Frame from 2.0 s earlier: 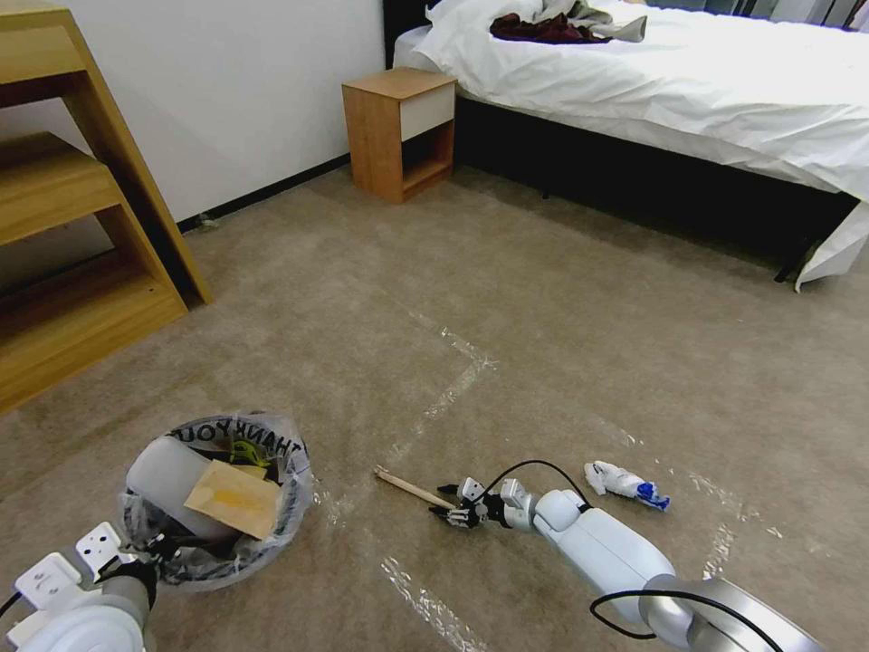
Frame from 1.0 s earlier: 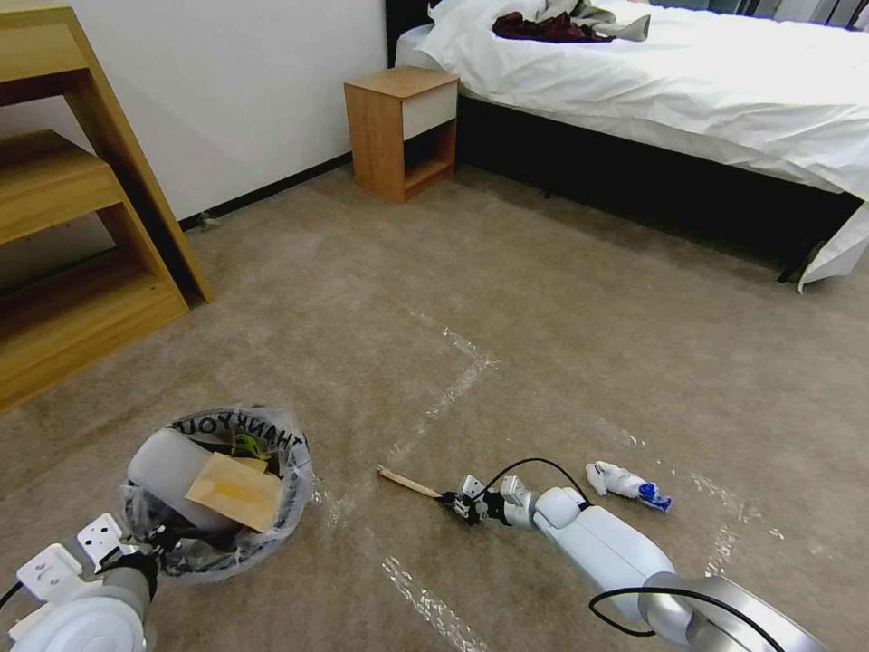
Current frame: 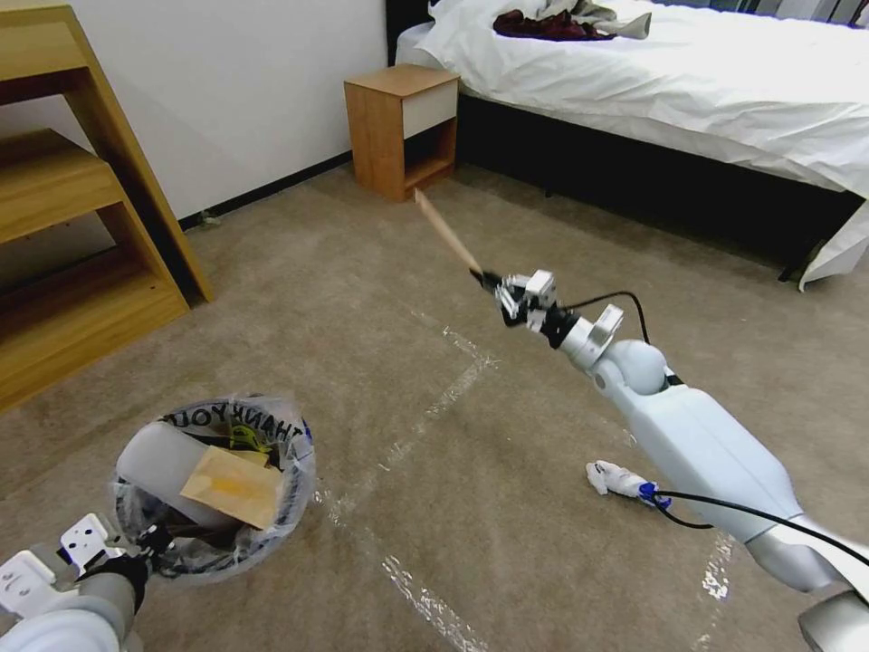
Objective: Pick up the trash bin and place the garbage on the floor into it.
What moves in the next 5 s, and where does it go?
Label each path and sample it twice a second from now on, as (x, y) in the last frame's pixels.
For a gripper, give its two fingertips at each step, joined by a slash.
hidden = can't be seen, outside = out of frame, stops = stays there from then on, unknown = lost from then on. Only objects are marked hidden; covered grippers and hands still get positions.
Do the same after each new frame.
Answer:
trash bin with plastic liner: (215, 488) (227, 488) (232, 484) (231, 482) (236, 488) (240, 494) (241, 495) (240, 489) stops
wooden stick: (460, 253) (363, 216) (140, 336) (124, 409) (164, 434) (183, 456) (189, 468) (196, 481) stops
robot's left gripper: (161, 527)/(162, 526) (178, 528)/(178, 528) (187, 525)/(187, 525) (186, 523)/(186, 523) (186, 523)/(186, 523) (186, 522)/(186, 521) (185, 520)/(185, 520) (186, 517)/(186, 517) (185, 519)/(185, 518) stops
robot's right gripper: (477, 283)/(477, 283) (379, 248)/(379, 248) (197, 360)/(197, 360) (158, 438)/(158, 438) (206, 439)/(206, 439) (221, 468)/(221, 468) (232, 452)/(227, 472) (238, 413)/(224, 467) (240, 365)/(222, 431) (274, 221)/(241, 281) (468, 196)/(422, 224)

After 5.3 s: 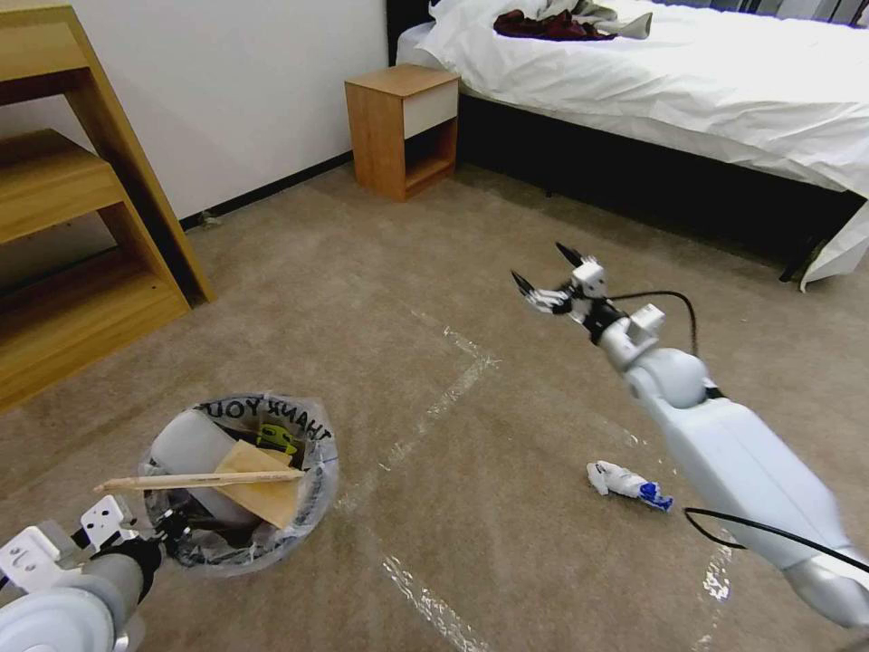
wooden stick: (200, 481) (207, 478) (215, 475) (213, 475) (215, 478) (216, 480) (217, 484) (216, 485) (217, 481) stops
robot's right gripper: (559, 243)/(514, 271) (584, 341)/(563, 383) (615, 386)/(602, 431) (616, 418)/(609, 463) (624, 446)/(620, 492) (632, 449)/(626, 493) (629, 450)/(618, 492) (620, 463)/(608, 503) (627, 467)/(615, 507) (626, 470)/(612, 509) (611, 472)/(603, 493)

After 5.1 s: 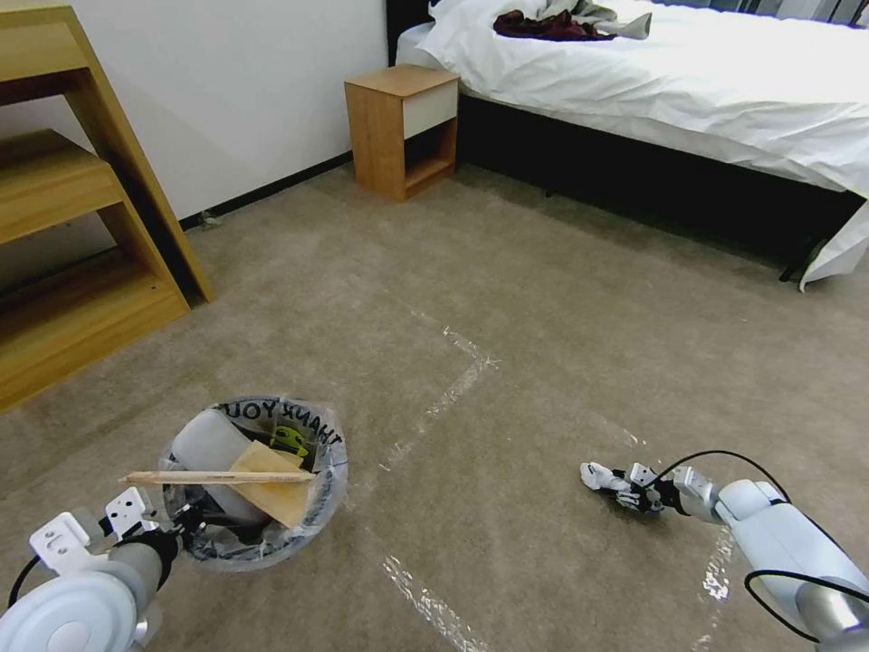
wooden stick: (217, 477) (217, 477) (212, 469) (209, 470) (209, 476) (208, 479) (206, 481) (208, 481) (208, 487) stops
crumpled white and blue wrapper: (621, 486) (618, 481) (592, 352) (516, 235) (300, 339) (215, 416) (236, 448) (250, 448) (249, 451) stops
robot's right gripper: (609, 472)/(602, 489) (604, 473)/(604, 473) (583, 354)/(583, 355) (507, 222)/(507, 223) (310, 310)/(310, 311) (192, 412)/(192, 412) (213, 450)/(213, 450) (231, 445)/(231, 447) (230, 417)/(229, 461) (235, 397)/(234, 472) (243, 341)/(234, 419)

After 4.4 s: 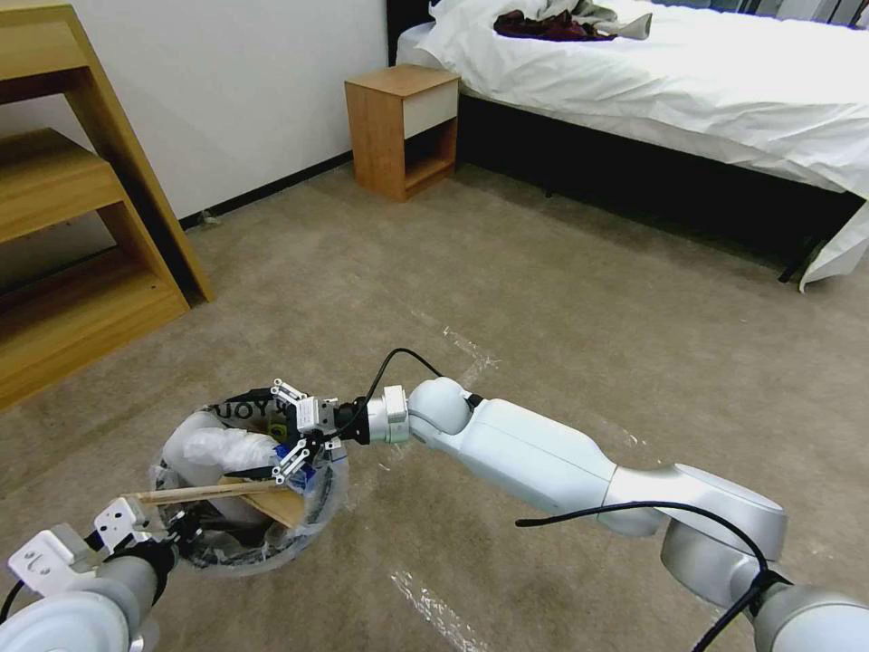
trash bin with plastic liner: (250, 485) (248, 486) (246, 481) (249, 483) (251, 488) (249, 493) (235, 499) (210, 497) stops
wooden stick: (209, 492) (207, 493) (205, 490) (209, 492) (211, 498) (209, 504) (193, 510) (168, 510) stops
crumpled white and blue wrapper: (248, 454) (246, 456) (244, 453) (246, 457) (246, 463) (244, 469) (230, 473) (204, 470) stops
robot's left gripper: (198, 514)/(198, 514) (197, 515)/(197, 514) (194, 512)/(194, 512) (197, 514)/(197, 513) (204, 521)/(204, 520) (201, 529)/(201, 528) (182, 536)/(182, 535) (149, 538)/(149, 538) (143, 548)/(143, 548) (147, 544)/(147, 544) (152, 538)/(152, 538)
robot's right gripper: (235, 400)/(233, 473) (238, 368)/(233, 445) (509, 186)/(458, 212) (640, 298)/(581, 305) (716, 375)/(641, 380) (679, 407)/(609, 414) (668, 404)/(598, 413) (656, 403)/(588, 413) (652, 402)/(584, 413) (646, 404)/(580, 414) (640, 406)/(574, 417)

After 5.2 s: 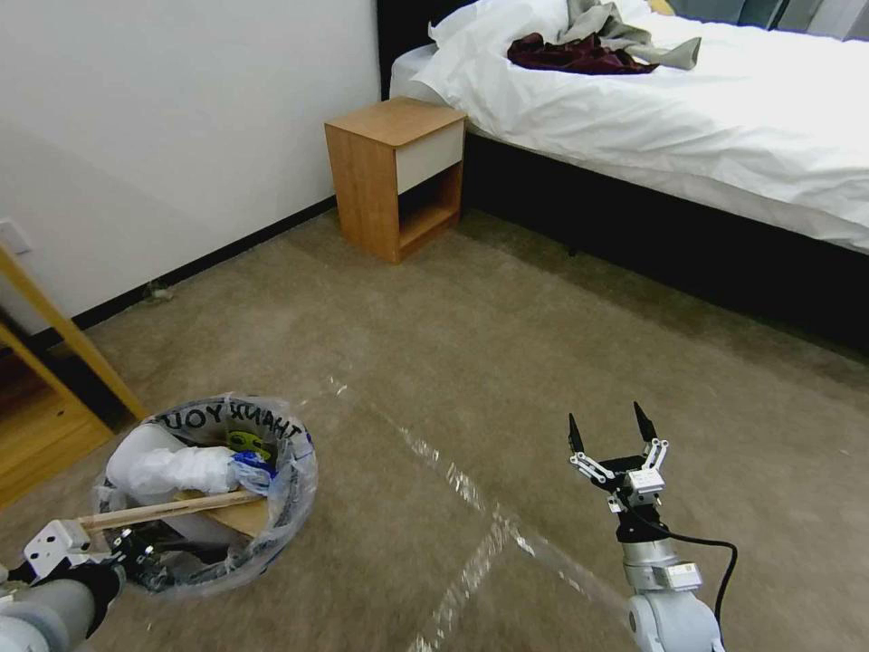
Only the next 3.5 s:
robot's right gripper: (637, 407)/(572, 418) (632, 406)/(567, 417) (631, 404)/(566, 416) (631, 404)/(566, 416) (626, 407)/(562, 420) (620, 404)/(557, 416) (619, 404)/(557, 417) (622, 396)/(560, 410)

